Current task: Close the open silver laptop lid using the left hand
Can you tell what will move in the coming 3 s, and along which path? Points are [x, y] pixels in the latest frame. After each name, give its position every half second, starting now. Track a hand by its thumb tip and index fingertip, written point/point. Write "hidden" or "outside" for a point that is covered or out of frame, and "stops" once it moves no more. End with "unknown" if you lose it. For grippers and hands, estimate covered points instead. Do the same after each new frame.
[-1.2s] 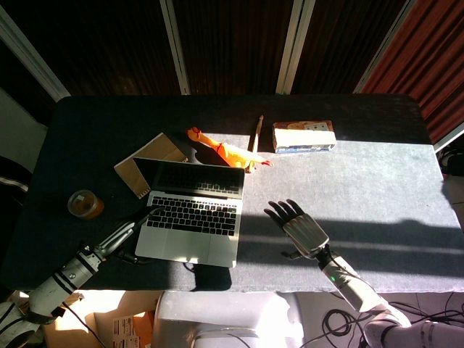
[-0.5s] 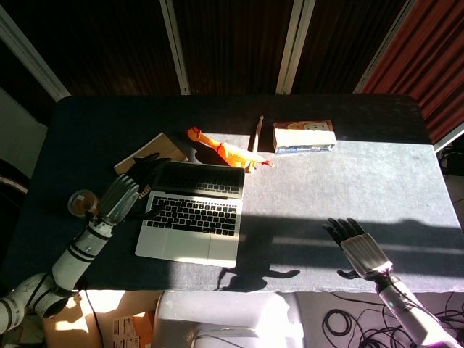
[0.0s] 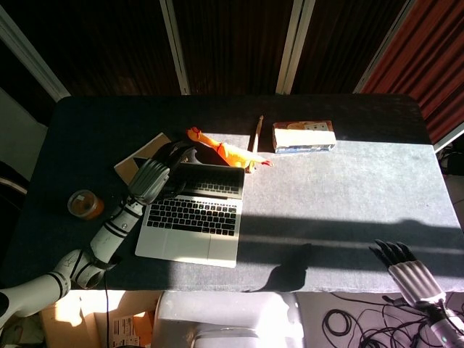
silver laptop: [190, 212] [189, 215] [188, 222] [187, 229] stops
left robot hand: [185, 183]/[196, 146] [184, 184]/[196, 161] [175, 203]/[191, 187] [165, 226]/[183, 214] [156, 252]/[174, 241] [151, 267]/[172, 252] [147, 270]/[171, 246]
right robot hand: [383, 297]/[369, 247] [387, 298]/[375, 248] [383, 300]/[370, 250] [378, 303]/[364, 253] [373, 305]/[359, 255] [371, 305]/[357, 255] [372, 300]/[358, 251]

